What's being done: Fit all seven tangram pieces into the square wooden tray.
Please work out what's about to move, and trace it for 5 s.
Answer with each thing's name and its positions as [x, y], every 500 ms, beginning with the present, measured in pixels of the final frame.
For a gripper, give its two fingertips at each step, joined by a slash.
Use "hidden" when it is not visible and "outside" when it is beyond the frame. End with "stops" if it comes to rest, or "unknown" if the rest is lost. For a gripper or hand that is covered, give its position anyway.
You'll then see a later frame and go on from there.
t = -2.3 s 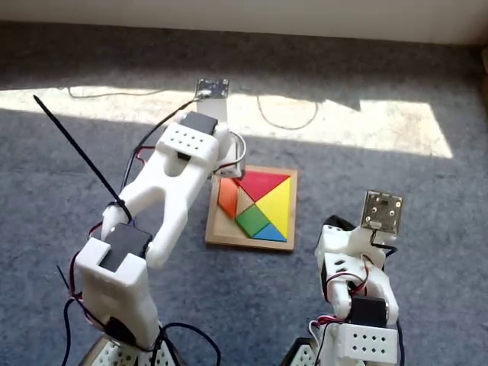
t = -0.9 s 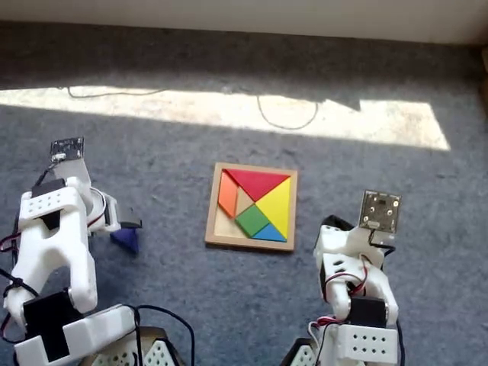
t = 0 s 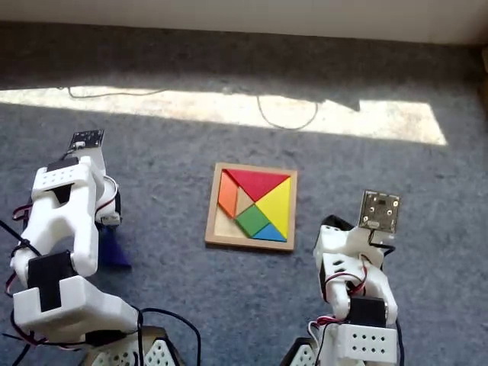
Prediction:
purple triangle tangram piece: [111, 252] [111, 252] [111, 252] [111, 252] [111, 252] [116, 251] [129, 252] [146, 256] [152, 256] stops
left gripper: [99, 230]/[114, 227] [81, 221]/[118, 215] [64, 243]/[79, 239] [81, 246]/[94, 243] [77, 247]/[89, 243] [89, 244]/[100, 240] [109, 239]/[119, 236] [122, 235]/[132, 233] [132, 252]/[142, 249] [141, 253]/[152, 251] [139, 255]/[150, 253]

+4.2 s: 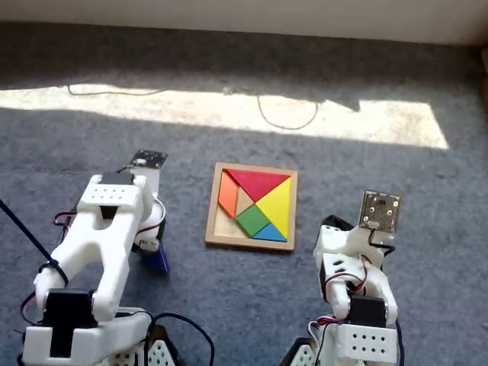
purple triangle tangram piece: [156, 255] [155, 255] [154, 255] [170, 249] [186, 244] [186, 244] [186, 244] [186, 244] hidden hidden hidden
left gripper: [142, 252]/[152, 250] [140, 254]/[151, 252] [138, 255]/[149, 254] [147, 241]/[158, 239] [128, 230]/[139, 228] [85, 244]/[95, 240] [82, 255]/[91, 251] [78, 258]/[87, 254] stops
right gripper: [328, 219]/[337, 218] [326, 219]/[335, 218] [323, 219]/[333, 218] [323, 219]/[332, 218] [310, 224]/[319, 222] [278, 230]/[286, 226] [239, 222]/[247, 217] [215, 232]/[230, 221] [188, 247]/[210, 233] [176, 248]/[202, 233] [174, 248]/[202, 233]

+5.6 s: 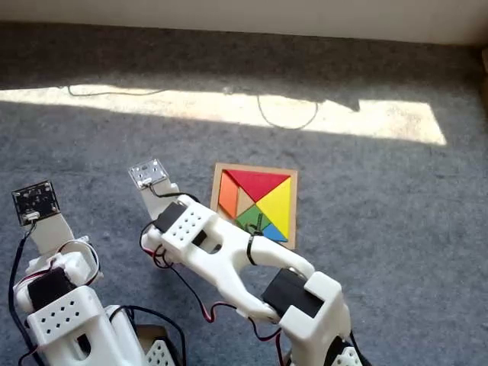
right gripper: [174, 249]/[204, 236] [174, 249]/[202, 237] [174, 249]/[200, 237] [175, 247]/[197, 236] [176, 242]/[195, 231] [179, 237]/[198, 226] [200, 234]/[218, 222] [220, 231]/[238, 219] [223, 237]/[241, 225] [223, 238]/[241, 224] [226, 230]/[245, 217]

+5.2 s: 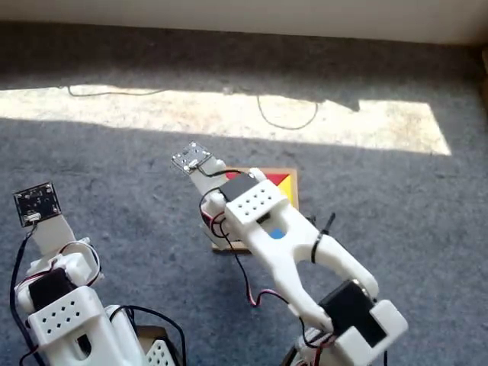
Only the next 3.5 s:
left gripper: [78, 258]/[87, 254] [80, 257]/[89, 253] [96, 252]/[105, 249] [125, 256]/[134, 256] [135, 260]/[144, 262] [136, 264]/[145, 265] stops
right gripper: [227, 227]/[246, 214] [268, 239]/[285, 230] [310, 243]/[321, 240] [316, 246]/[325, 245] [317, 262]/[326, 262] stops

